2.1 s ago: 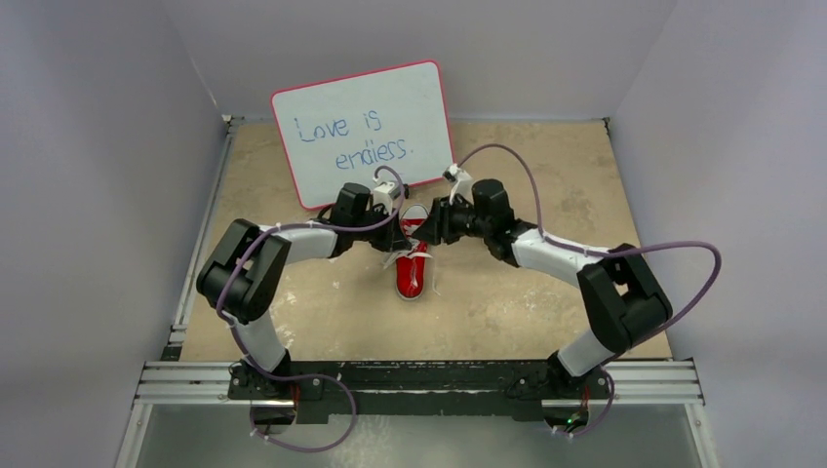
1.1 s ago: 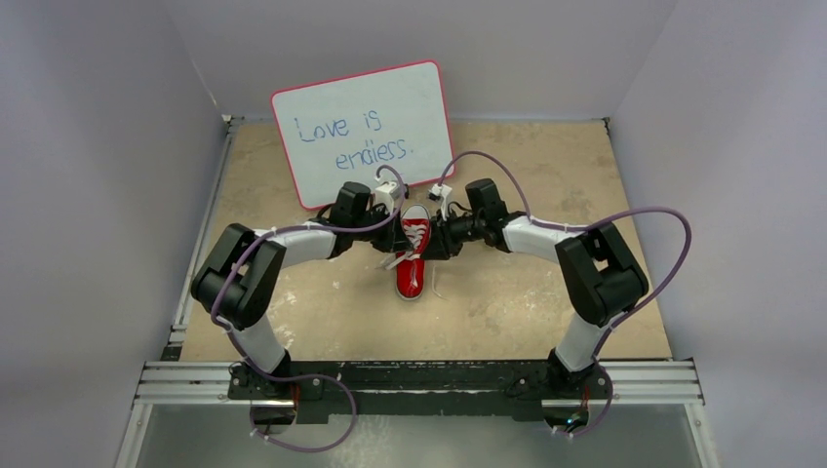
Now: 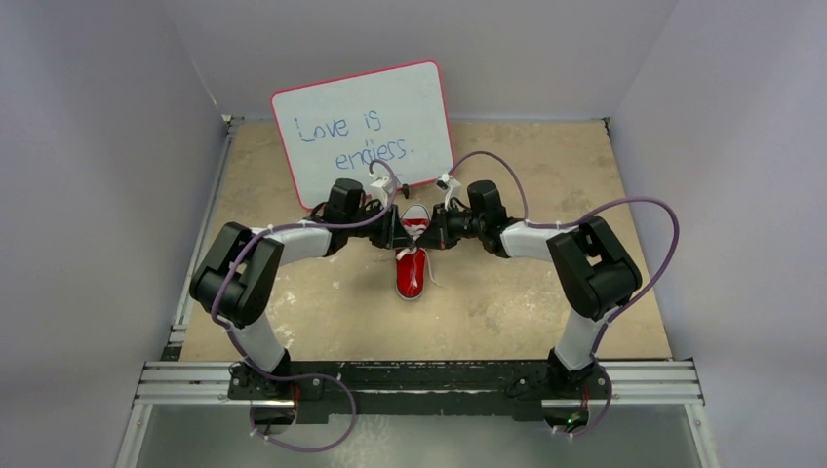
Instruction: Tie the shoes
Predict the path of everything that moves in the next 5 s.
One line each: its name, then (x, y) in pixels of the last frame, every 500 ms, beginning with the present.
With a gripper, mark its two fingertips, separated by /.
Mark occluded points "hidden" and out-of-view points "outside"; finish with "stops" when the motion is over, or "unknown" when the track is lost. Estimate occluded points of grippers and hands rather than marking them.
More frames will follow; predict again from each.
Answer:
robot's left gripper: (411, 242)/(415, 243) (412, 244)/(416, 245) (412, 245)/(413, 246) (409, 246)/(410, 247) (413, 233)/(414, 234) (416, 237)/(417, 237) (416, 231)/(416, 232) (417, 233)/(418, 234) (418, 235)/(419, 235) (417, 236)/(418, 236) (400, 228)/(412, 234)
robot's right gripper: (415, 243)/(415, 243) (414, 244)/(414, 244) (413, 245)/(415, 244) (411, 228)/(415, 226) (410, 237)/(410, 237) (417, 232)/(420, 231) (427, 222)/(429, 221) (418, 233)/(420, 231) (415, 236)/(417, 233) stops

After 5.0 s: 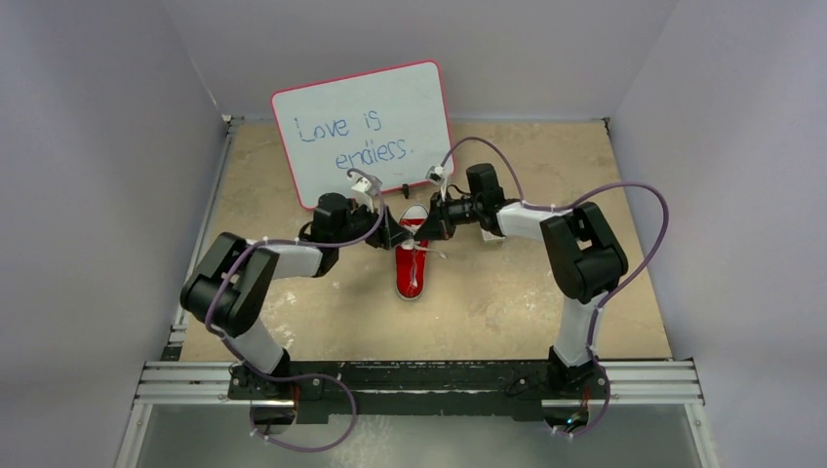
robot's left gripper: (400, 229)/(412, 234) (391, 244)/(409, 247) (398, 248)/(416, 251) (401, 253)/(402, 253) (405, 264)/(406, 264) (401, 269)/(402, 269) (401, 269)/(402, 269) (402, 261)/(403, 261) stops
robot's right gripper: (413, 237)/(413, 237) (416, 239)/(416, 239) (415, 238)/(415, 238) (417, 237)/(417, 237) (432, 232)/(432, 232) (441, 221)/(441, 221) (441, 223)/(450, 222) (409, 244)/(416, 244) (407, 252)/(412, 252) stops

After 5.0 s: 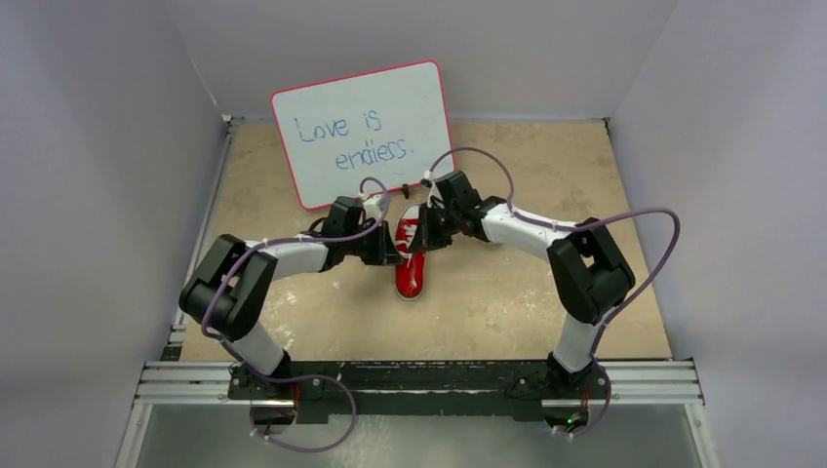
robot's left gripper: (402, 261)/(403, 261) (402, 261)/(403, 261) (402, 261)/(403, 261) (402, 261)/(403, 261) (401, 262)/(402, 262) (401, 262)/(402, 262) (399, 266)/(400, 266) (396, 276)/(397, 275) stops
robot's right gripper: (410, 250)/(410, 250) (418, 279)/(418, 279) (420, 287)/(424, 287) (418, 227)/(426, 225) (407, 227)/(411, 222) (402, 239)/(405, 235) (408, 238)/(408, 238) (417, 229)/(417, 229) (436, 225)/(436, 225) (439, 227)/(439, 227) (441, 227)/(443, 227)

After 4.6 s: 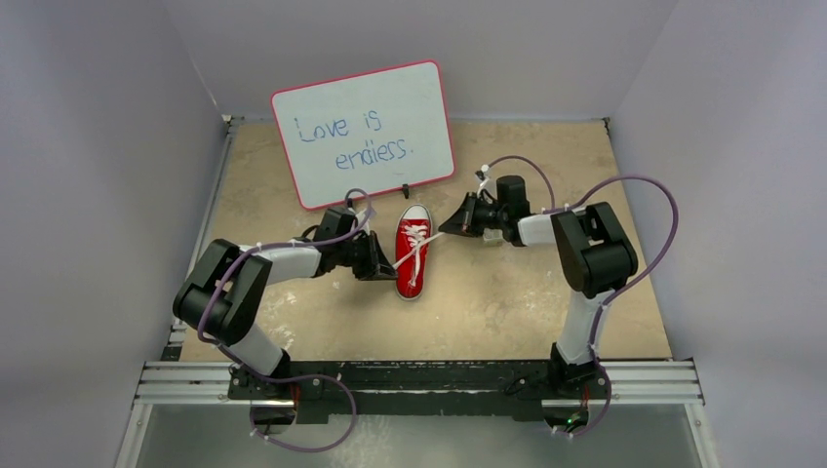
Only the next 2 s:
robot's left gripper: (395, 279)/(396, 279) (379, 285)/(394, 279) (346, 215)/(373, 211) (295, 112)/(329, 106) (268, 104)/(305, 98)
robot's right gripper: (441, 227)/(441, 227) (442, 216)/(452, 219) (482, 199)/(515, 196) (567, 175)/(619, 170) (568, 162)/(620, 161)

